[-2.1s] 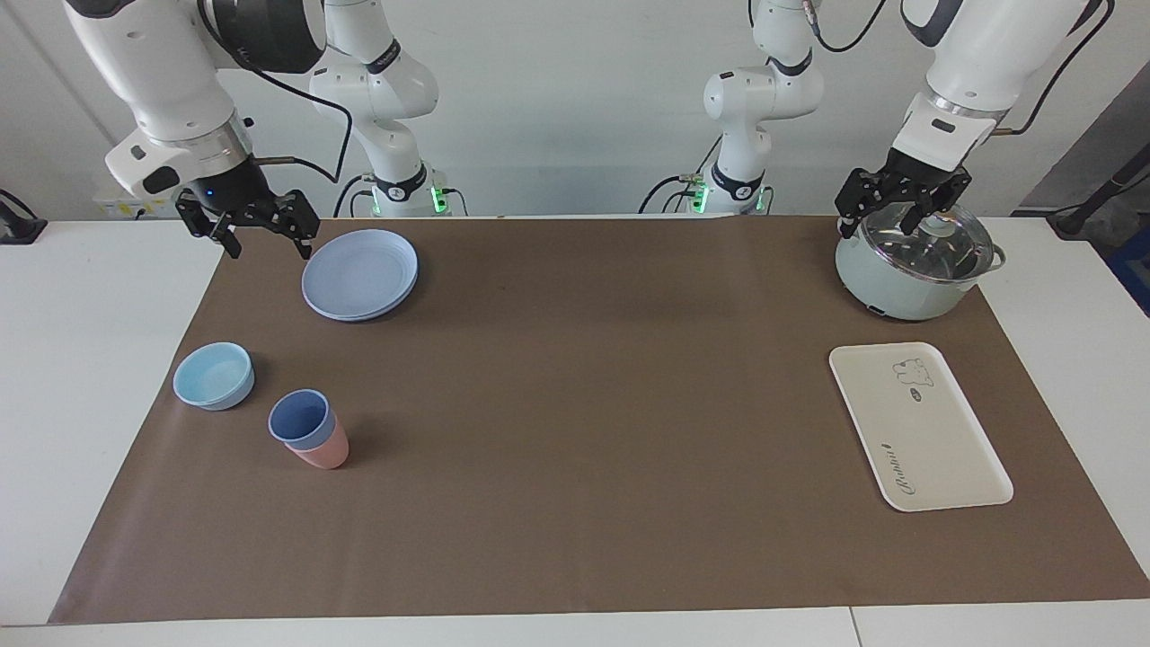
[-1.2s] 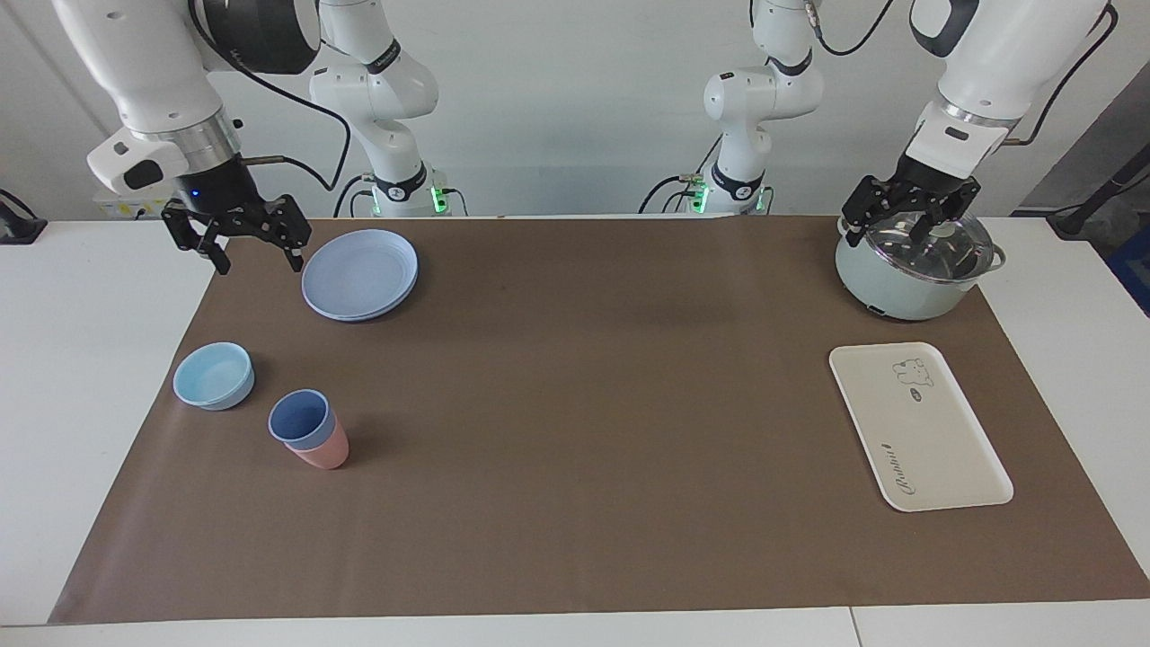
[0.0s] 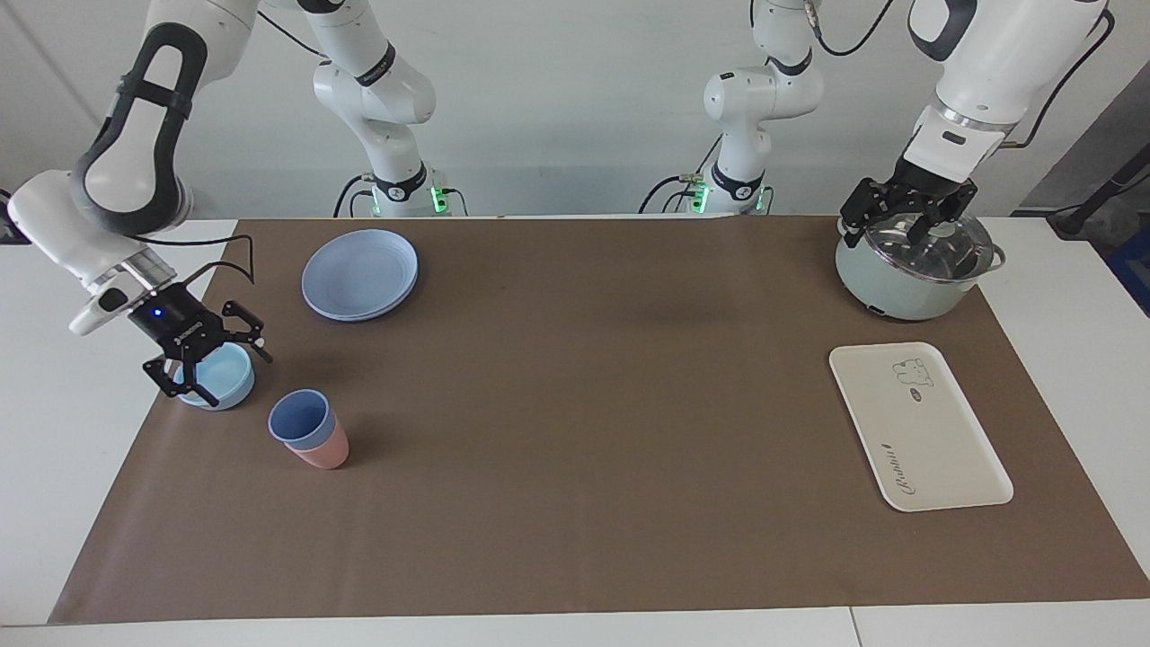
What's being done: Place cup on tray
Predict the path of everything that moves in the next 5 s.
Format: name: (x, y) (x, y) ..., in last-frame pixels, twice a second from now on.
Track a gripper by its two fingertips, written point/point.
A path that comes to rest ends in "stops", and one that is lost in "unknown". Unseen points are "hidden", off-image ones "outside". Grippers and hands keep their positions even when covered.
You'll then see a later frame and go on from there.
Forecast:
blue cup: (307, 426) (307, 426) (307, 426) (307, 427) (308, 428) (309, 429) (308, 432) (341, 407) (405, 362) (476, 317) (481, 299)
pink cup: (314, 437) (314, 437) (314, 437) (314, 437) (317, 438) (318, 439) (316, 441) (344, 413) (401, 365) (466, 316) (467, 297)
robot's left gripper: (853, 244)/(912, 240) (849, 243)/(908, 240) (847, 246)/(906, 243) (848, 249)/(906, 247) (847, 251)/(905, 248) (845, 251)/(904, 249) (843, 254)/(902, 251) (815, 258)/(865, 263) (703, 316)/(742, 325) (601, 353)/(635, 362) (522, 349)/(557, 357)
robot's right gripper: (218, 402)/(269, 363) (244, 422)/(291, 382) (272, 443)/(316, 403) (286, 453)/(332, 413) (291, 458)/(338, 419) (301, 460)/(345, 423) (295, 465)/(338, 433) (321, 444)/(366, 410) (390, 391)/(433, 359) (449, 331)/(487, 300) (446, 314)/(482, 285)

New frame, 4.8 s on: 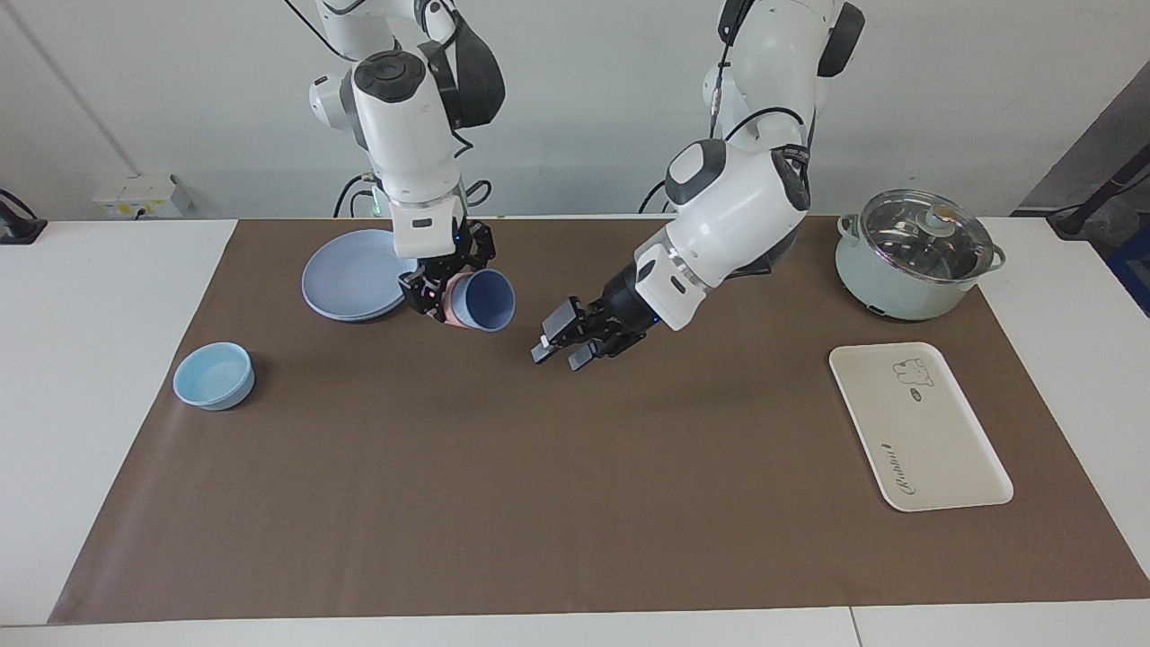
blue cup: (480, 300) (484, 296) (483, 296) (480, 297) (479, 298) (481, 300) (553, 339) (762, 426) (928, 441) (968, 429) (956, 429)
pink cup: (467, 298) (467, 294) (465, 294) (463, 295) (461, 296) (460, 298) (465, 302) (450, 317) (413, 366) (366, 408) (340, 431)
robot's left gripper: (537, 357)/(571, 364) (512, 336)/(548, 344) (518, 327)/(552, 335) (502, 309)/(529, 316) (511, 309)/(513, 310) (514, 311)/(516, 312) (592, 344)/(593, 344) (808, 421)/(809, 420) (1009, 434)/(1011, 434) (1021, 419)/(1023, 418) (993, 421)/(995, 421)
robot's right gripper: (442, 318)/(479, 288) (449, 312)/(485, 284) (447, 313)/(483, 284) (445, 314)/(481, 285) (440, 316)/(478, 288) (441, 318)/(479, 290) (443, 319)/(480, 291) (428, 333)/(469, 306) (389, 390)/(437, 362) (353, 432)/(400, 402) (321, 450)/(369, 424)

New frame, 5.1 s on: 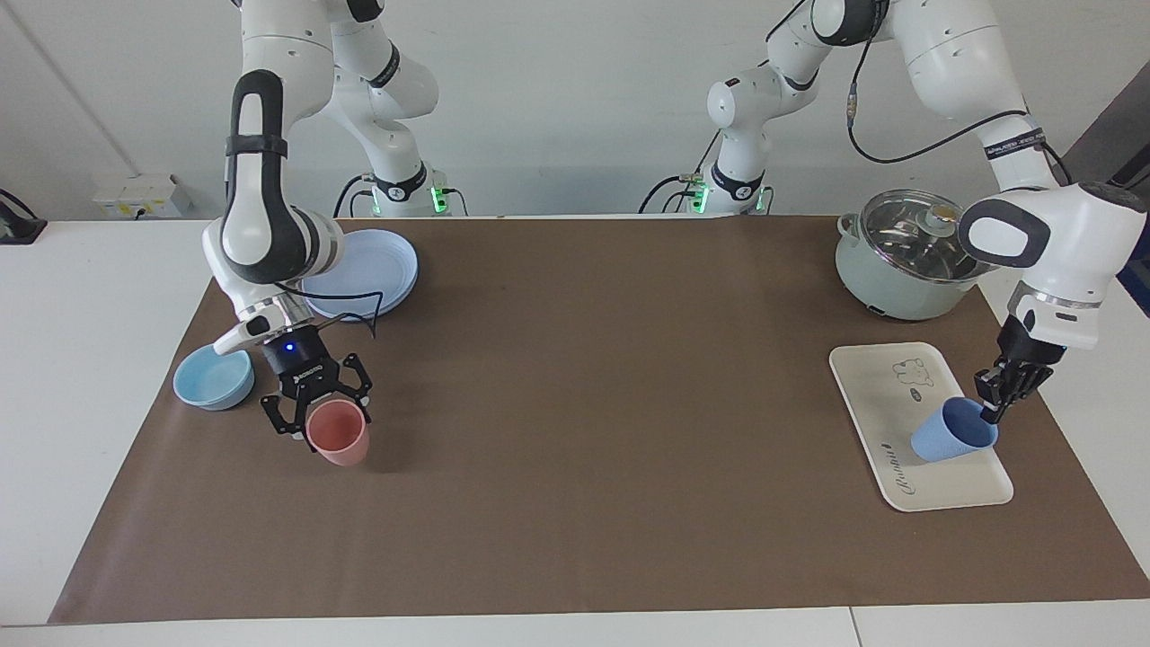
robot's left gripper: (993, 421)/(994, 421) (978, 421)/(1003, 415) (939, 387)/(973, 386) (885, 324)/(937, 324) (888, 281)/(952, 280) (884, 277)/(948, 276) stops
robot's right gripper: (320, 451)/(368, 425) (324, 451)/(371, 426) (333, 449)/(378, 424) (315, 446)/(370, 419) (320, 427)/(381, 406) (309, 430)/(374, 409) (301, 436)/(367, 412) (296, 442)/(359, 410) (286, 406)/(347, 372) (257, 346)/(325, 324) (226, 276)/(296, 275)

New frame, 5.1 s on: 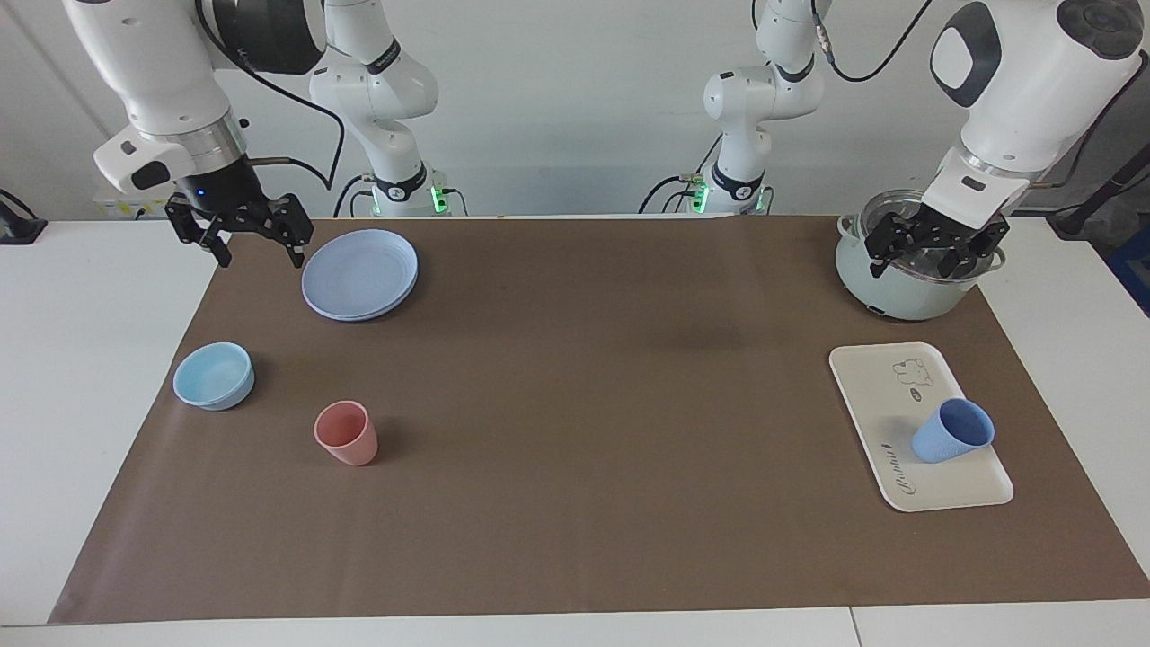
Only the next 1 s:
robot's right gripper: (229, 260)/(297, 261) (218, 227)/(283, 232) (222, 233)/(288, 235)

